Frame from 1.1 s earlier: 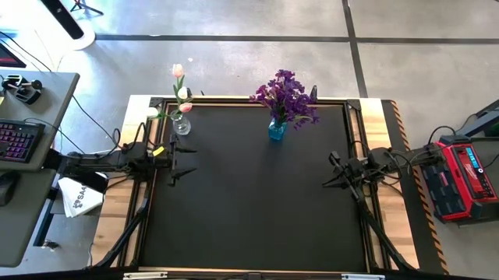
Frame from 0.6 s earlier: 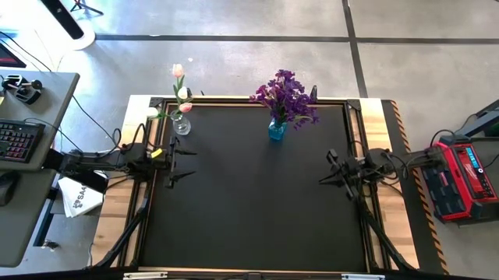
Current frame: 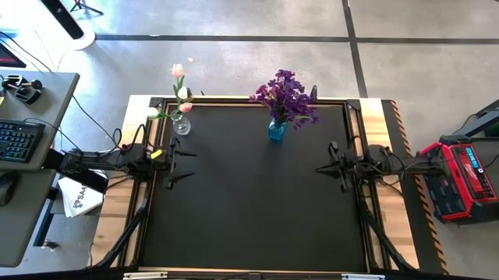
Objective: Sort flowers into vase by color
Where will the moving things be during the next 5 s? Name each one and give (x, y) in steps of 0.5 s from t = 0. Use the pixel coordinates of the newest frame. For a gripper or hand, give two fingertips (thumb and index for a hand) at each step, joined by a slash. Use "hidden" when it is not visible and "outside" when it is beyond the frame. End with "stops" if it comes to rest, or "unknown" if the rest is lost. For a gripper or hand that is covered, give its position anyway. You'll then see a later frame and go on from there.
right gripper: (315, 169)/(316, 171) (313, 156)/(313, 159) (313, 154)/(313, 157) stops
human hand: outside outside outside outside outside outside outside (0, 205)/(8, 197) (0, 188)/(5, 178) (0, 183)/(3, 172) (0, 183)/(4, 174)

